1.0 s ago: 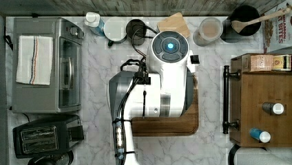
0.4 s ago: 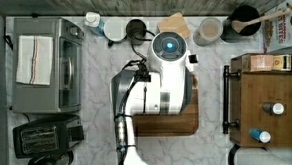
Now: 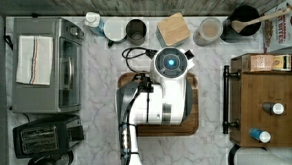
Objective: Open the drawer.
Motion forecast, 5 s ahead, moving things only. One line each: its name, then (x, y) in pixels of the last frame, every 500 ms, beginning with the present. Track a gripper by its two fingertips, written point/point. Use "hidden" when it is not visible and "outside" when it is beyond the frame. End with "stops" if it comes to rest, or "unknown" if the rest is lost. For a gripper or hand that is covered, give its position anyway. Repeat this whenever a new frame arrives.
wooden drawer with black handle: (250, 100) (250, 100) (250, 100) (250, 100) (250, 100) (250, 100) (250, 100) (250, 100) (250, 100) (245, 100) (237, 100)
gripper: (173, 83)/(151, 79) (192, 83)/(170, 82) (220, 88)/(198, 86) (235, 94)/(213, 91) (239, 88)/(217, 86) (238, 89)/(217, 88) (236, 94)/(215, 92) (239, 93)/(219, 92) (231, 93)/(212, 92) (230, 94)/(211, 93) (226, 94)/(207, 93)

